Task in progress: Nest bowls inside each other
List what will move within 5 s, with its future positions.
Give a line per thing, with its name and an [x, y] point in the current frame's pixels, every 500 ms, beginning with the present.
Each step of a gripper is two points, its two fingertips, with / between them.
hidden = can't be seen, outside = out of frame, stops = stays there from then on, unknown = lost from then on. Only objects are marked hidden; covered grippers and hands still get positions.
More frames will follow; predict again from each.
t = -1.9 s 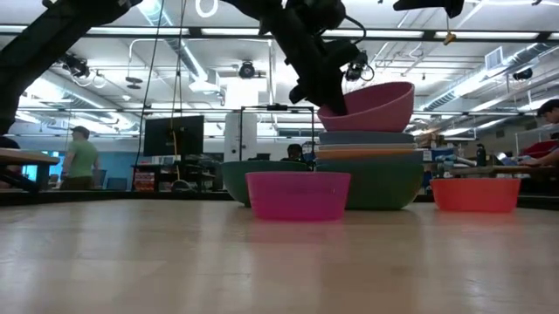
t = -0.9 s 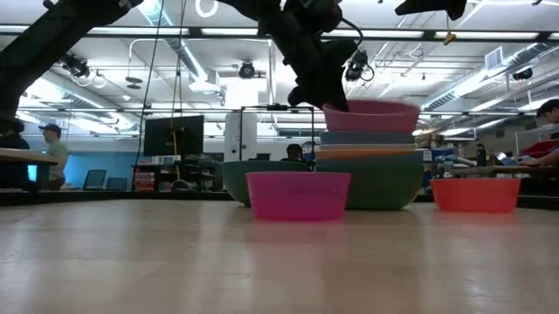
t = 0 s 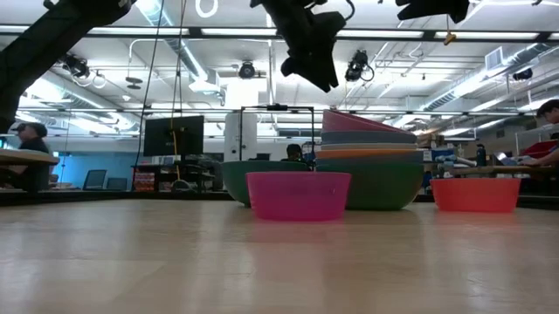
dark green bowl: [266, 184] [266, 184] [266, 184] [266, 184] [267, 184] [273, 172] [299, 110] [327, 63] [348, 90] [360, 101] [364, 103]
robot's left gripper: [329, 88]/[336, 84] [329, 125]/[336, 122] [286, 105]/[290, 103] [247, 130]/[244, 127] [236, 167]/[231, 165] [263, 177]/[260, 177] [258, 160]/[258, 160] [332, 55]/[332, 55] [360, 91]/[360, 91] [358, 95]/[361, 90] [340, 103]/[342, 96]
robot's right gripper: [397, 6]/[399, 17] [398, 6]/[399, 18] [399, 9]/[401, 20] [402, 17]/[404, 28] [396, 28]/[399, 38] [395, 30]/[398, 40] [395, 30]/[397, 40] [395, 27]/[400, 36] [404, 10]/[409, 20] stops

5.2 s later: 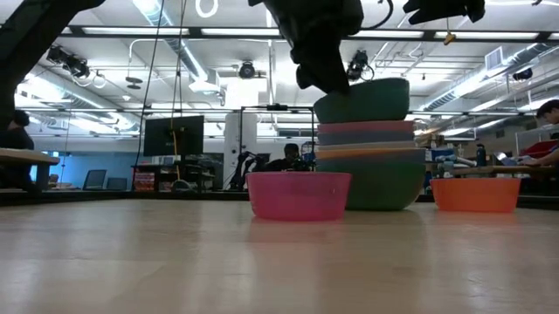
dark green bowl: [362, 102] [369, 112] stops
small orange bowl: [475, 194] [475, 194] [475, 194] [475, 194] [475, 194] [475, 194] [495, 196] [506, 196] stops
robot's left gripper: [344, 100]/[346, 93] [355, 68]/[357, 61] [281, 77]/[281, 72] [264, 64]/[263, 59] outside outside outside outside outside outside outside
robot's right gripper: [405, 12]/[410, 21] [405, 12]/[410, 22] [449, 70]/[457, 76] [442, 110]/[451, 110] [481, 138]/[486, 133] [495, 165]/[496, 157] [497, 199]/[494, 188] [498, 196]/[498, 195] [479, 144]/[479, 145] [505, 150]/[503, 154] [503, 164]/[497, 163]

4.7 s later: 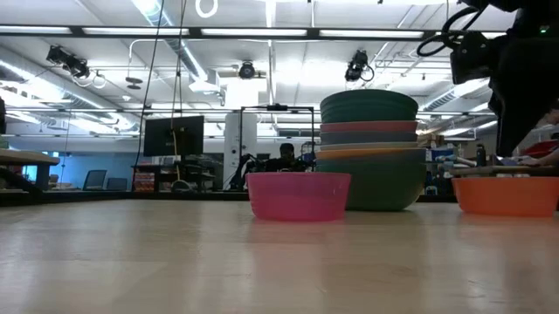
dark green bowl: [369, 112] [369, 112] [369, 113] [369, 117] [369, 117] [369, 117] [369, 120] [369, 125] stops
small orange bowl: [507, 196] [507, 196] [507, 196] [520, 172] [438, 90] [373, 81] [370, 103] hidden hidden hidden hidden
robot's left gripper: outside outside outside outside outside outside outside outside [243, 114]/[245, 108] [247, 175]/[257, 170] [252, 188]/[262, 183]
robot's right gripper: [505, 150]/[501, 153] [504, 178]/[498, 174] [497, 206]/[494, 199] [516, 185]/[516, 185] [410, 54]/[410, 54] [360, 81]/[360, 82] [361, 83]/[363, 87] [391, 20]/[395, 26] [400, 3]/[403, 11] [393, 13]/[397, 19] [393, 14]/[397, 20]

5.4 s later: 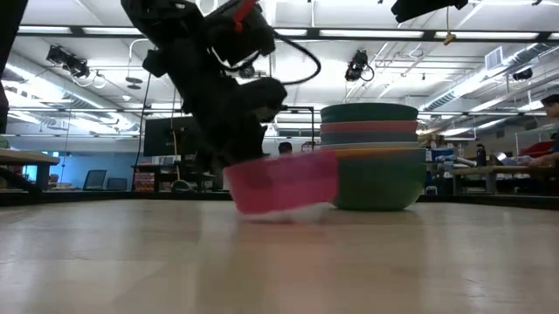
small bright pink bowl: [282, 182] [326, 45] [347, 63] [371, 95] [374, 106] [370, 111] [367, 114] [368, 115] [368, 116] hidden hidden
robot's left gripper: [266, 198]/[267, 198] [314, 71]/[314, 70] [335, 75]/[335, 75] [354, 110]/[354, 110] [352, 115]/[356, 113] [353, 111]/[360, 106] [353, 100]/[360, 94] [355, 99]/[362, 93] [355, 100]/[364, 90] [363, 52]/[368, 35] outside
robot's right gripper: [394, 15]/[397, 21] [395, 17]/[399, 23] [397, 20]/[401, 25] [404, 27]/[407, 32] [404, 28]/[408, 32] [404, 28]/[408, 32] [404, 28]/[408, 32] [404, 28]/[408, 33] [404, 28]/[408, 33] [405, 27]/[408, 31] outside/[409, 0]

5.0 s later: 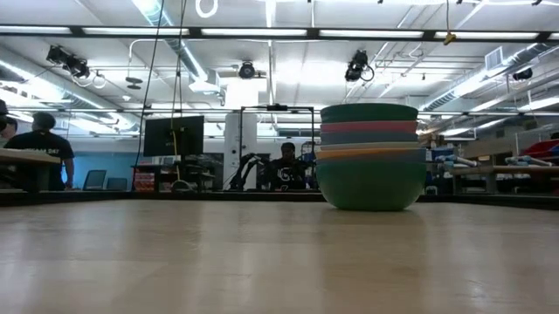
robot's right gripper: outside/[409, 0] outside outside outside outside outside outside [426, 4]/[410, 19] outside/[440, 17] outside outside

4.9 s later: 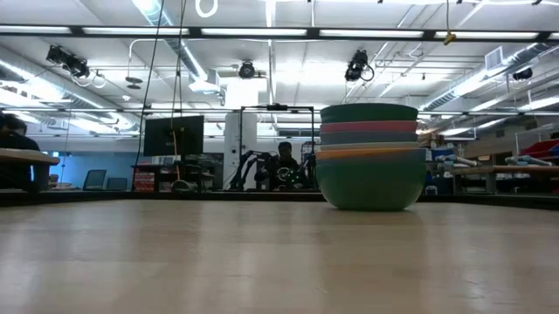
robot's left gripper: outside outside outside outside outside outside outside [72, 40]/[29, 20] [74, 40]/[31, 23] [154, 95]/[149, 89] [153, 92]/[145, 86]
robot's right gripper: outside outside outside outside outside outside [466, 37]/[451, 49] [445, 84]/[436, 92] stops

